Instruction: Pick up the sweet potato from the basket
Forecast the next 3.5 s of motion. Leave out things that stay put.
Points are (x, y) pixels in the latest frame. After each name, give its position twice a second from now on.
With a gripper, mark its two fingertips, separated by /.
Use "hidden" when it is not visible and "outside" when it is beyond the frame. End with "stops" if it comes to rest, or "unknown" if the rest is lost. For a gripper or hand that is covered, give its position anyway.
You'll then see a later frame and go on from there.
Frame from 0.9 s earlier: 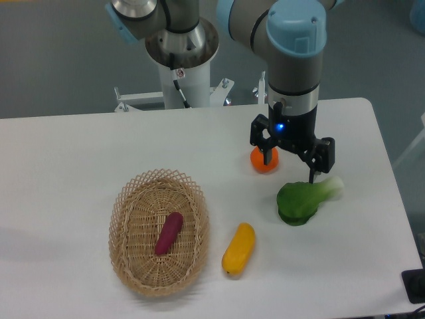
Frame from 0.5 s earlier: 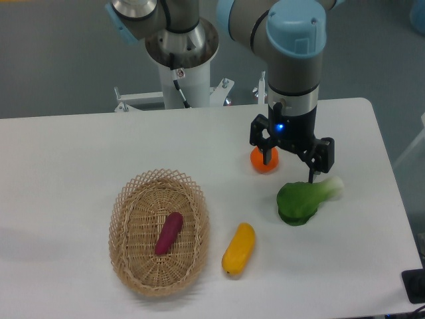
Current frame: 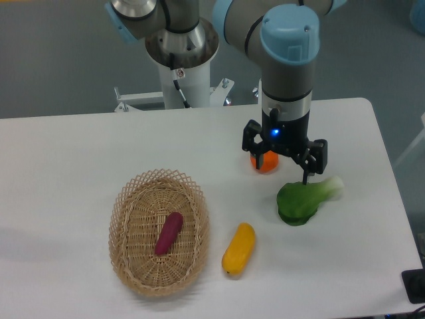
purple sweet potato: (169, 233) (169, 233) (169, 233) (169, 233) (169, 233) (170, 234) (173, 233) (208, 214)
gripper: (304, 180)/(261, 167) (274, 193)/(232, 182) (216, 219)/(179, 207) (190, 234)/(156, 221) (186, 232)/(153, 219) (179, 234)/(168, 229) (179, 234)/(169, 230) (213, 215)/(202, 210)

